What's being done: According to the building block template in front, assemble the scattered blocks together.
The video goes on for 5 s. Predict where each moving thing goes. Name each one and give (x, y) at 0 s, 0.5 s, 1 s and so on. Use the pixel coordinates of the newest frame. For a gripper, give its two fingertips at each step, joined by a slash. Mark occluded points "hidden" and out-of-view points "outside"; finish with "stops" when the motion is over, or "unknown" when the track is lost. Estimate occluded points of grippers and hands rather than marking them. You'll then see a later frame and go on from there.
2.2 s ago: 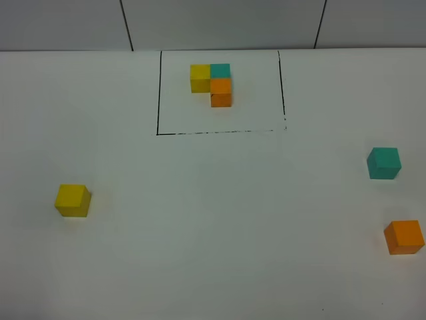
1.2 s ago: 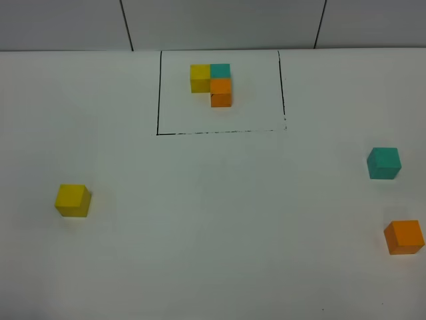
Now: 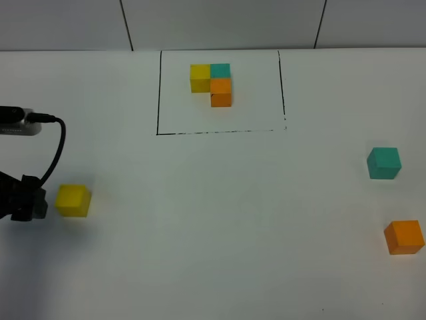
yellow block: (73, 201) (73, 201) (73, 201) (73, 201) (72, 201) (70, 196) (97, 175) (160, 156) (196, 145) (207, 145) (213, 149)
left gripper: (40, 213)/(0, 213) (57, 207)/(11, 208) (74, 201)/(22, 202) (88, 198)/(32, 200) (90, 206)/(40, 208) (82, 203)/(52, 204) (107, 184)/(81, 177) (165, 170)/(152, 150) (193, 165)/(194, 138) (203, 164)/(206, 137) (208, 167)/(212, 140)

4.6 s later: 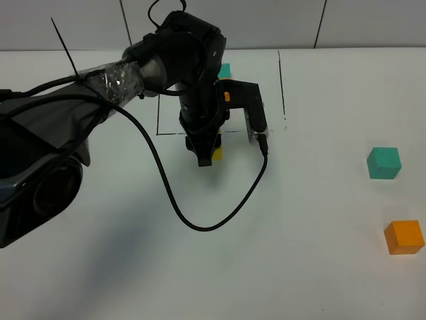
yellow block: (210, 145) (214, 150) (218, 155) (220, 158) stops
left gripper: (205, 163)/(209, 137) (209, 168)/(212, 141) (212, 173)/(215, 146) (214, 174)/(217, 142) (204, 161)/(205, 125) (145, 100)/(131, 91) (23, 99)/(19, 96) outside outside outside outside

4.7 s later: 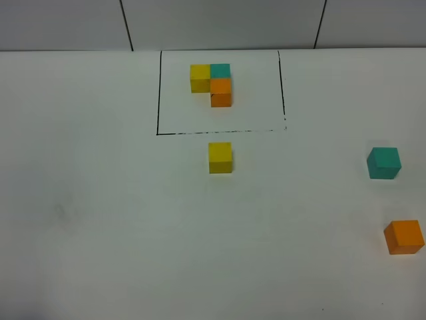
right gripper: outside outside outside outside outside outside outside (401, 191)/(425, 188) (381, 180)/(420, 175) (360, 169)/(414, 162) (353, 164)/(414, 157)

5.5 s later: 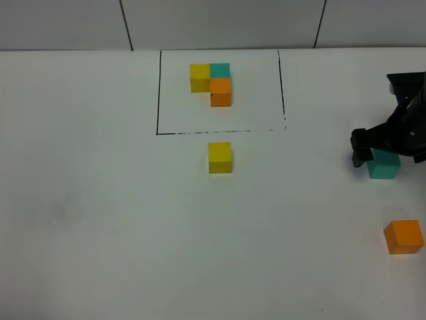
teal block: (384, 163) (384, 163) (367, 159) (294, 143) (264, 148) (256, 150) (255, 154) (251, 156) stops
right gripper: (357, 163)/(418, 159) (365, 169)/(408, 165) (355, 171)/(381, 164) (294, 163)/(302, 139) (269, 168)/(269, 141) (263, 171)/(260, 143) (261, 174)/(258, 145) (257, 176)/(255, 148) stops

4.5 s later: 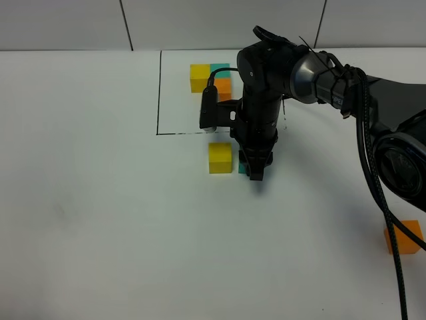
right gripper: (256, 177)/(254, 149) (256, 177)/(253, 149) (253, 178)/(250, 149) (250, 178)/(248, 149) (252, 179)/(248, 150) (255, 179)/(250, 151) (249, 177)/(247, 137) (288, 162)/(297, 145) (364, 198)/(398, 192) (381, 229)/(425, 224) (378, 244)/(425, 241)

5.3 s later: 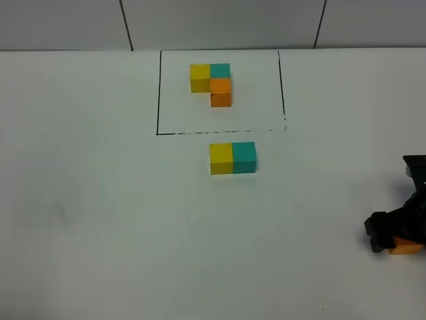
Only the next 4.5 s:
orange block: (404, 237) (393, 237) (372, 233) (303, 206) (250, 186) (249, 185) (247, 183) (245, 181) stops
right gripper: (377, 248)/(425, 246) (371, 246)/(412, 247) (355, 241)/(389, 244) (288, 216)/(321, 215) (236, 198)/(265, 195) (235, 196)/(263, 194) (234, 195)/(261, 193) (232, 193)/(259, 191) (231, 191)/(258, 190) (230, 190)/(257, 188)

